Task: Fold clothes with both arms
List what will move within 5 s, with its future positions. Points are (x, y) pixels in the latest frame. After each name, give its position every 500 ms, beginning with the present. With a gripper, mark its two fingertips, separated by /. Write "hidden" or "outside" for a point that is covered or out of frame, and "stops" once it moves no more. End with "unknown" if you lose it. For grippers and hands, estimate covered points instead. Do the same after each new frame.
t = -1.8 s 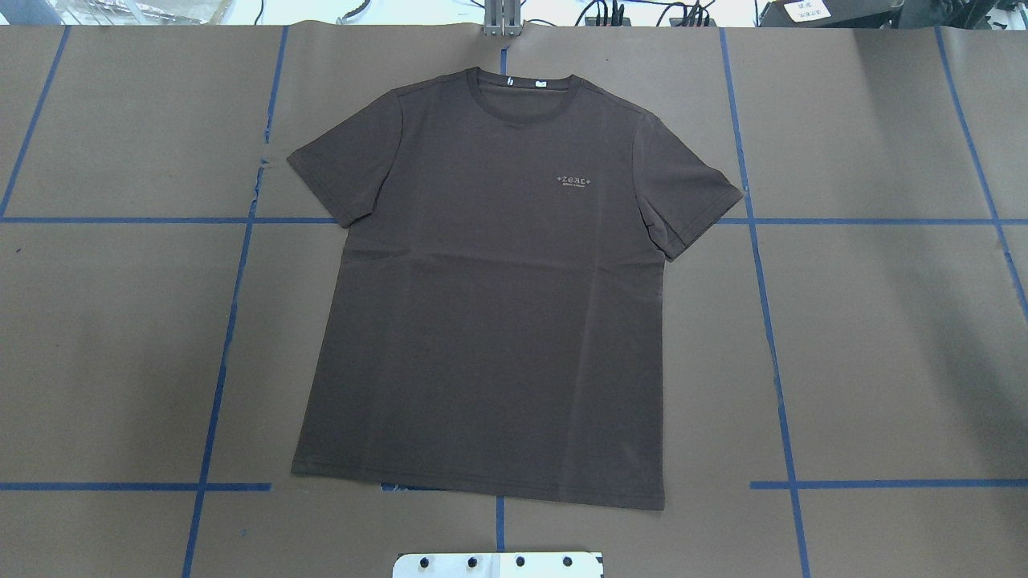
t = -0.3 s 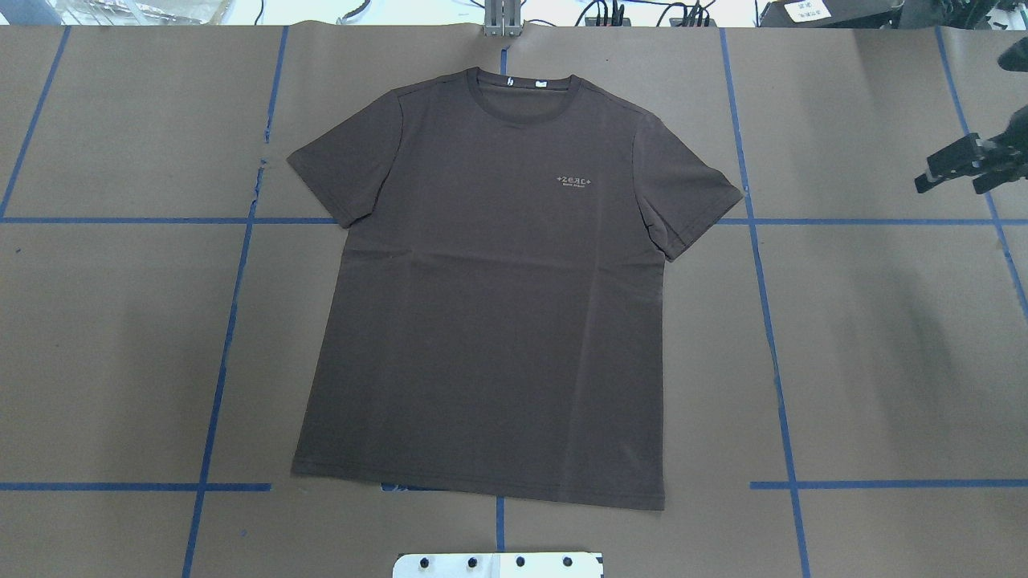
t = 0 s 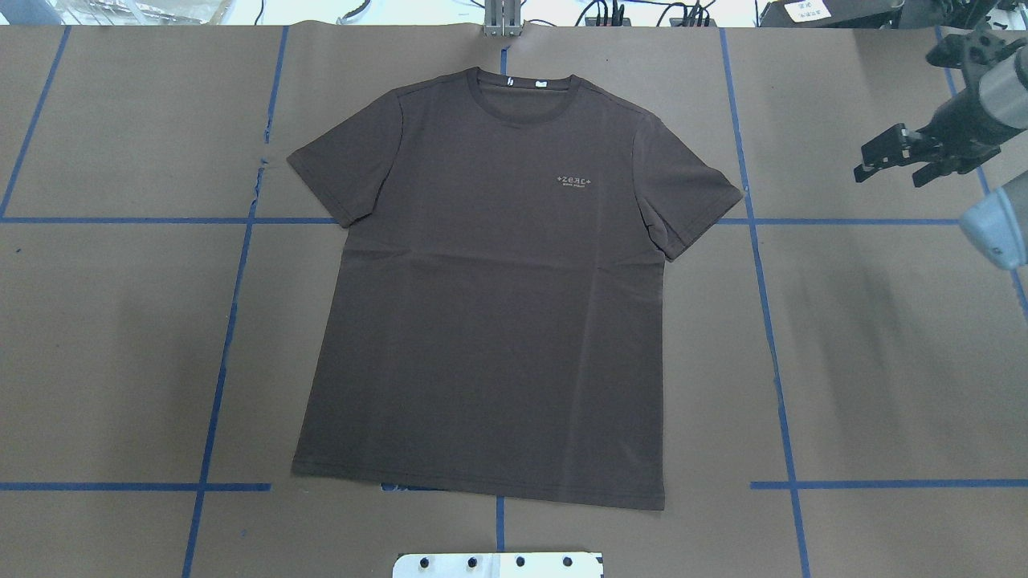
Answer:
robot's right gripper: (859, 177)/(914, 181) (767, 168)/(820, 177) (711, 158)/(758, 176) (701, 175)/(742, 190) (706, 179)/(741, 193) (714, 178)/(748, 192) (724, 187)/(742, 194) (725, 188)/(726, 188) (680, 168)/(681, 168) (622, 169)/(623, 169) (601, 167)/(602, 167)

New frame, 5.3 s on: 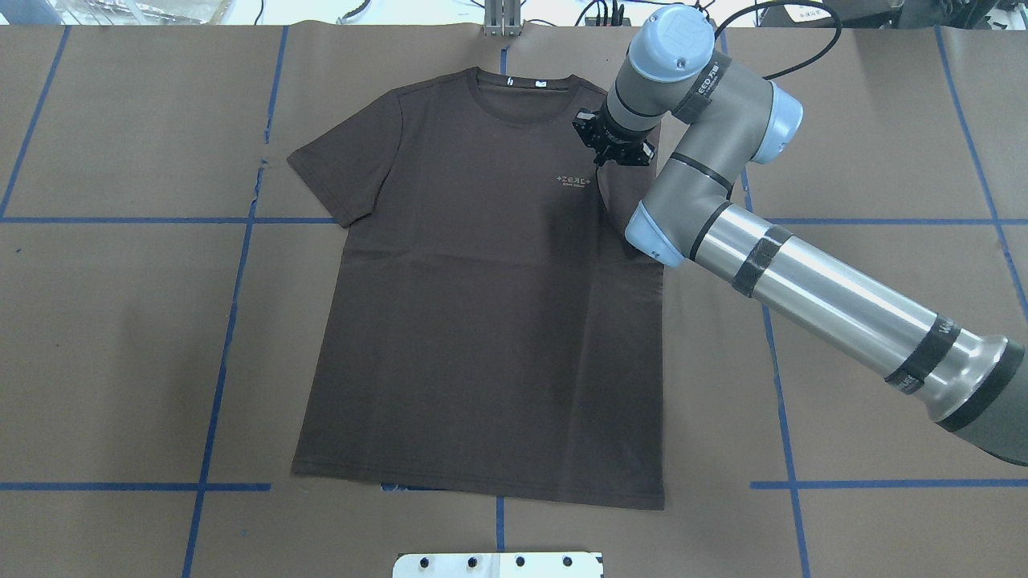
robot's left gripper: outside outside (77, 123)/(126, 124) (200, 109)/(251, 104) (267, 133)/(315, 127) (278, 146)/(320, 142) (278, 152)/(313, 149) (279, 154)/(309, 151) (280, 156)/(308, 153) (285, 158)/(307, 156) (304, 154)/(305, 154)
robot's right gripper: (600, 161)/(601, 162) (584, 152)/(610, 165) (594, 148)/(644, 176) (651, 161)/(702, 192) (663, 161)/(714, 193) stops

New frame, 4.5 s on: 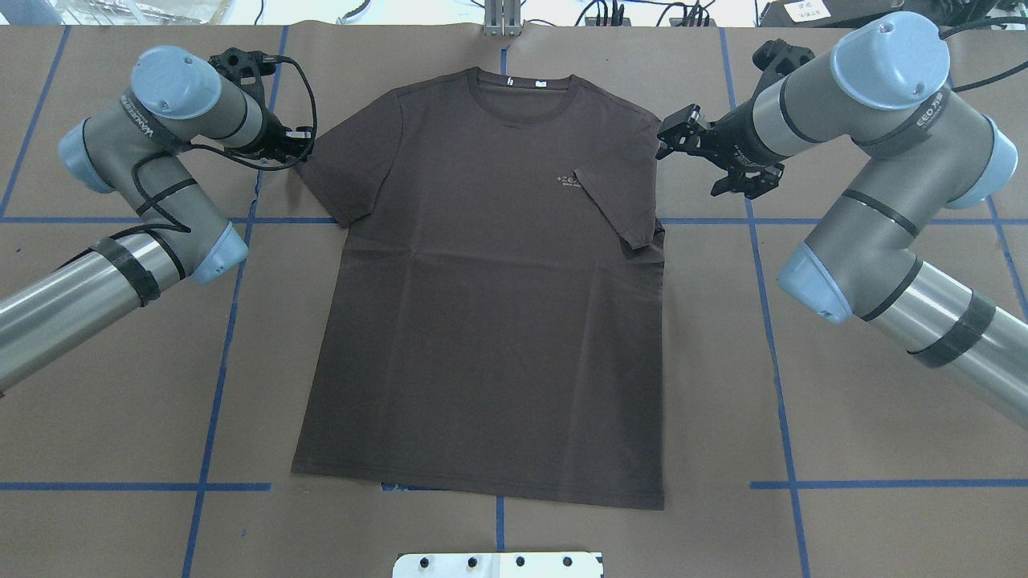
robot's left gripper: (284, 158)/(307, 156) (302, 155)/(303, 155) (340, 141)/(341, 140) (383, 142)/(384, 142) (403, 160)/(404, 159) (411, 162)/(412, 162) (413, 153)/(414, 153) (413, 159)/(422, 157) (412, 169)/(462, 155) (409, 196)/(460, 180) (400, 201)/(451, 185)
robot's right gripper: (661, 156)/(711, 189) (662, 154)/(713, 188) (663, 155)/(713, 188) (665, 156)/(715, 189) (665, 156)/(715, 189) (666, 156)/(716, 189) (667, 157)/(717, 190) (667, 157)/(717, 190) (663, 165)/(713, 197) (628, 289)/(680, 318) (604, 435)/(655, 468)

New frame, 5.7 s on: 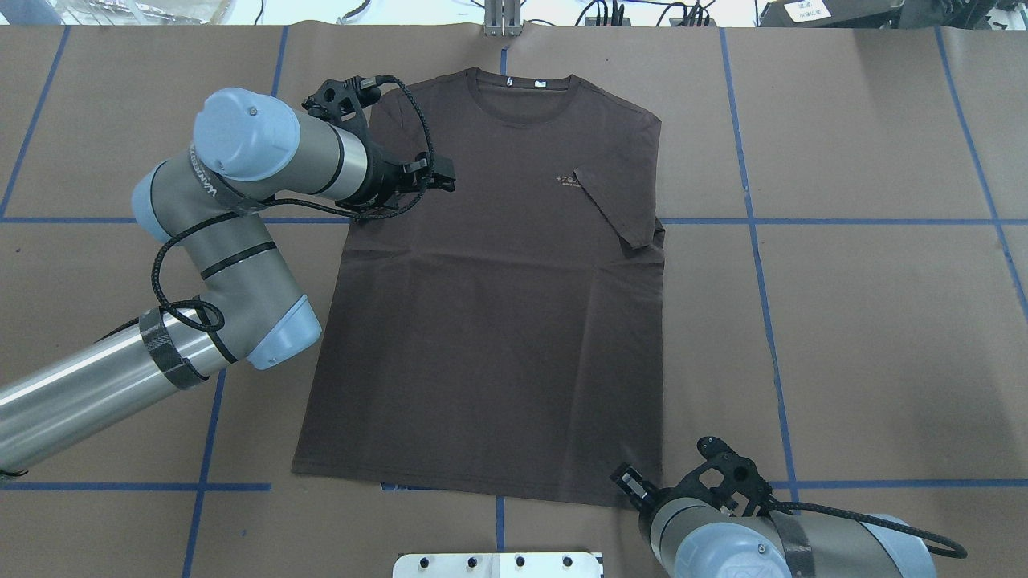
robot's left gripper: (399, 201)/(450, 185) (399, 202)/(450, 186) (399, 202)/(450, 185) (377, 235)/(428, 215) (319, 352)/(375, 336) (275, 418)/(331, 402) (279, 454)/(327, 442) (285, 459)/(324, 449) (285, 460)/(317, 452) (297, 463)/(307, 460) (304, 470)/(305, 470)
robot's right gripper: (630, 483)/(668, 519) (646, 487)/(677, 517) (659, 501)/(661, 503) (656, 501)/(657, 502) (659, 500)/(660, 501) (659, 500)/(660, 500) (659, 498)/(660, 499) stops

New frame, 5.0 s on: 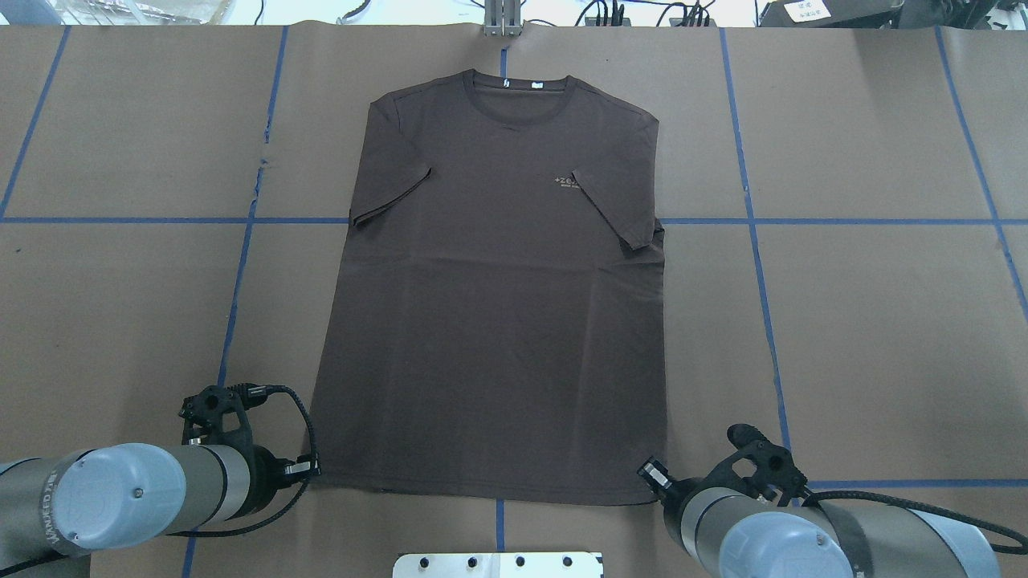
dark brown t-shirt: (500, 297) (505, 318) (506, 328) (503, 283) (501, 240) (498, 217) (493, 208) stops
robot's left gripper: (304, 471)/(305, 470) (319, 521)/(320, 521) (329, 532)/(330, 532) (338, 383)/(339, 383) (333, 235)/(334, 235) (326, 158)/(327, 157) (336, 138)/(337, 138) (337, 138)/(339, 136) (341, 134)/(360, 123) (348, 140)/(367, 128) (344, 147)/(363, 133)
robot's right gripper: (664, 491)/(665, 492) (697, 509)/(698, 510) (705, 494)/(706, 495) (678, 377)/(679, 378) (672, 244)/(673, 244) (659, 171)/(660, 172) (646, 147)/(647, 148) (639, 134)/(644, 138) (616, 120)/(639, 140) (635, 213)/(667, 242) (633, 261)/(663, 296)

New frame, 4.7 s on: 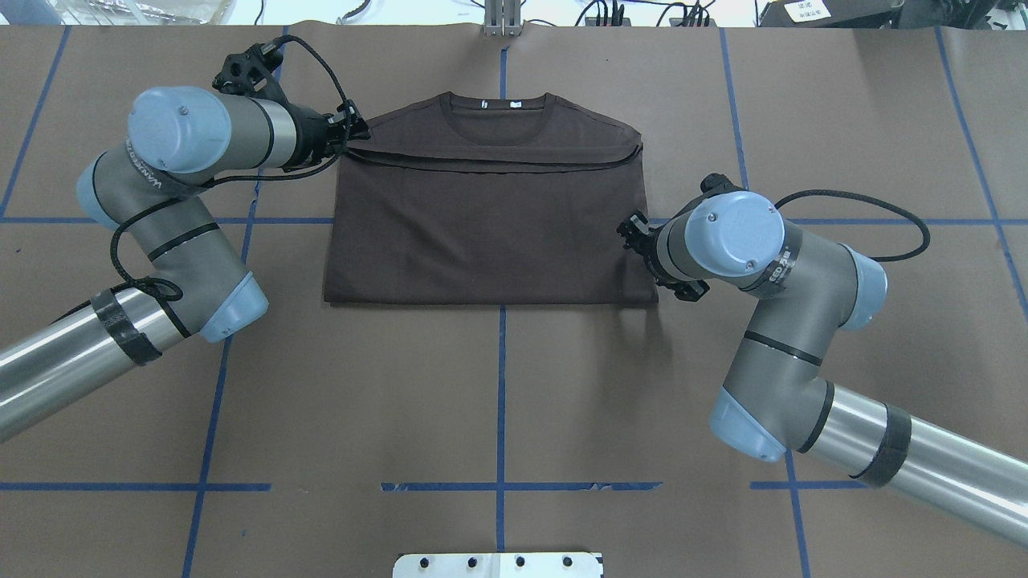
dark brown t-shirt: (493, 206) (493, 206) (493, 206) (503, 219) (523, 247) (578, 362) (590, 403) stops
robot's left gripper: (347, 146)/(366, 132) (343, 148)/(362, 134) (343, 149)/(363, 133) (342, 148)/(363, 132) (348, 146)/(368, 129) (375, 182)/(399, 162) (391, 248)/(418, 225) (359, 342)/(391, 317) (384, 392)/(418, 369) (385, 394)/(417, 373) (379, 396)/(410, 375)
robot's right gripper: (632, 244)/(663, 277) (638, 269)/(667, 305) (641, 277)/(668, 310) (648, 297)/(649, 298) (661, 346)/(662, 347) (691, 534)/(693, 535) outside (656, 468)/(714, 527) (666, 388)/(718, 450) stops

